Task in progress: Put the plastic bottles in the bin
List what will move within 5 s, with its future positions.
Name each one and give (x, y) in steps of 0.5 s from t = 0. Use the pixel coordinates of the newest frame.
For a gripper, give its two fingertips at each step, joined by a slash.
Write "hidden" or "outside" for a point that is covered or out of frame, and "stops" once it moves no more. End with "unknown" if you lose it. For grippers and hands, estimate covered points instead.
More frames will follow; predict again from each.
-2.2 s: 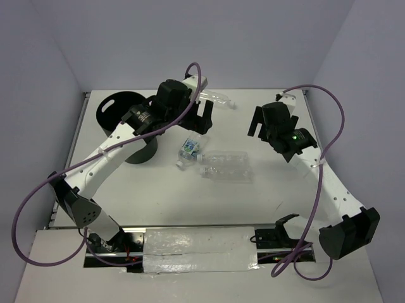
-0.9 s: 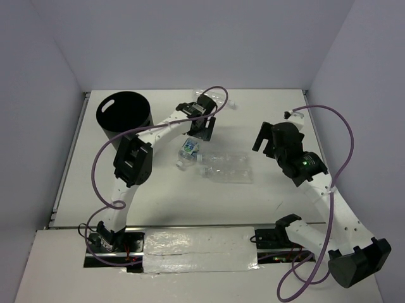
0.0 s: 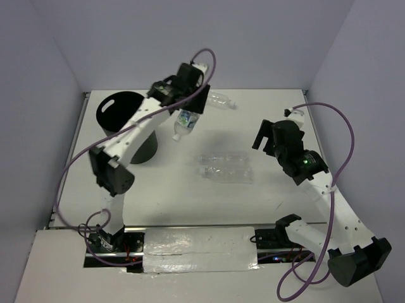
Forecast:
bottle with blue-green label: (187, 118) (141, 82) (130, 110) (125, 124) stops
clear bottle with white cap: (223, 158) (223, 158) (223, 158) (223, 158) (223, 158) (223, 158) (220, 156) (215, 149) (171, 97) (125, 87) (137, 116)
clear bottle with blue-topped cap: (227, 174) (227, 174) (227, 174) (227, 174) (228, 174) (227, 174) (226, 175) (225, 174) (217, 163) (210, 158) (209, 157)
robot's left gripper: (186, 103)/(201, 108) (110, 52)/(131, 52) (111, 89)/(132, 85) (127, 74)/(153, 73) (209, 129)/(225, 141) (226, 146)/(238, 160) (221, 149)/(233, 162) (216, 140)/(223, 147) (149, 57)/(163, 59) (121, 82)/(137, 81) (116, 95)/(139, 91)
robot's right gripper: (257, 139)/(280, 146) (255, 135)/(278, 142) (255, 135)/(278, 142) (256, 134)/(278, 142) (267, 140)/(288, 152) (266, 143)/(287, 154) (266, 143)/(287, 154) (266, 143)/(287, 154) (263, 142)/(284, 153) (259, 142)/(280, 152) (259, 142)/(280, 152)

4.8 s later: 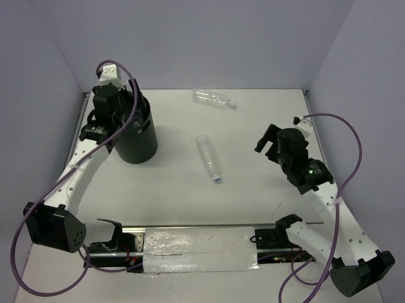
clear bottle with blue-topped cap: (208, 158) (212, 156) (216, 152) (215, 154) (213, 154) (201, 141) (152, 85) hidden hidden (111, 119) (111, 119)
robot's left gripper: (118, 97)/(141, 93) (131, 77)/(155, 75) (196, 130)/(216, 127) (202, 152)/(218, 140) (201, 155)/(214, 143) (201, 137)/(214, 132) (153, 55)/(173, 56) (115, 82)/(134, 81) (99, 89)/(125, 85) (106, 65)/(133, 60) (103, 89)/(129, 81)
robot's right gripper: (259, 142)/(280, 152) (258, 142)/(279, 152) (260, 141)/(281, 151) (260, 142)/(281, 152) (260, 144)/(281, 154) (259, 145)/(280, 154) (257, 145)/(278, 155) (256, 146)/(277, 155) (255, 146)/(276, 155) (242, 121)/(265, 126) (216, 105)/(235, 98)

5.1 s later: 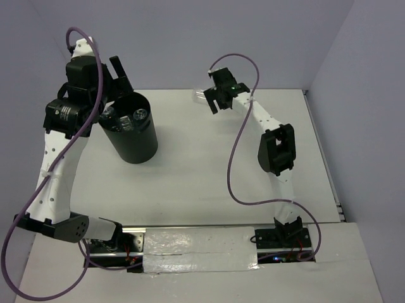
clear ribbed bottle with white cap: (214, 99) (214, 99) (214, 99) (213, 100) (212, 100) (208, 102) (212, 109) (213, 115) (212, 116) (204, 108) (171, 90)
robot's left gripper: (101, 89)/(127, 81) (98, 92)/(124, 84) (99, 93)/(125, 85) (106, 94)/(131, 88) (106, 93)/(131, 87) (116, 90)/(140, 84) (164, 92)/(180, 83) (188, 103)/(202, 94) (197, 106)/(207, 99) (192, 96)/(203, 92) (147, 67)/(163, 65)
robot's right gripper: (217, 109)/(234, 100) (206, 112)/(218, 98) (208, 107)/(219, 94) (212, 105)/(223, 92) (212, 105)/(221, 97) (207, 110)/(219, 102) (211, 119)/(225, 113) (212, 124)/(225, 118) (212, 128)/(226, 122) (213, 128)/(233, 119) (237, 120)/(262, 116)

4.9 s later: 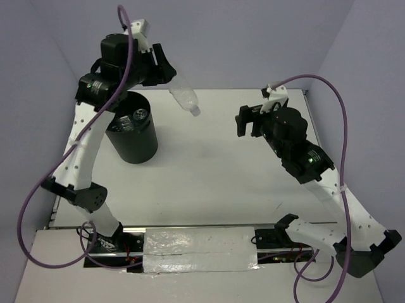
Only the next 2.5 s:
clear ribbed bottle with white cap: (180, 90) (138, 93) (128, 92) (125, 110) (123, 110) (123, 108)
robot's left gripper: (160, 73)/(175, 71) (117, 74)/(136, 72) (107, 79)/(125, 76) (108, 96)/(124, 94) (99, 81)/(125, 76) (96, 65)/(124, 59)
robot's right gripper: (235, 116)/(261, 110) (233, 129)/(257, 125) (231, 129)/(254, 125) (229, 129)/(253, 125) (229, 129)/(253, 125) (233, 122)/(258, 121)

